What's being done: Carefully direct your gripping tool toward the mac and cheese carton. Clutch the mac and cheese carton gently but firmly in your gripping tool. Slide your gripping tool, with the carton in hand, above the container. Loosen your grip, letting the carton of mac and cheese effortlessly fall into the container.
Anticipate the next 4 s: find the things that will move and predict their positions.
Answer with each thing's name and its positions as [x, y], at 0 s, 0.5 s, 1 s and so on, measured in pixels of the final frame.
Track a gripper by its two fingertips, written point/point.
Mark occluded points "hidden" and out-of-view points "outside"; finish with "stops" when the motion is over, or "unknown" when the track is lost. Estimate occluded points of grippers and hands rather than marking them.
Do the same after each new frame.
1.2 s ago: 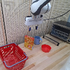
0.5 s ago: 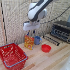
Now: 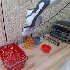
mac and cheese carton: [29, 43] [29, 43] [29, 42] [30, 35] [29, 29] [26, 27] [20, 32] [14, 42] [12, 53]
gripper: [32, 36]/[27, 38] [31, 39]/[27, 41] [30, 39]/[29, 40] [31, 33]/[30, 33] [30, 25]/[29, 26] [27, 22]/[25, 22] [22, 27]/[20, 28] [13, 38]/[11, 38] [12, 44]/[9, 45]

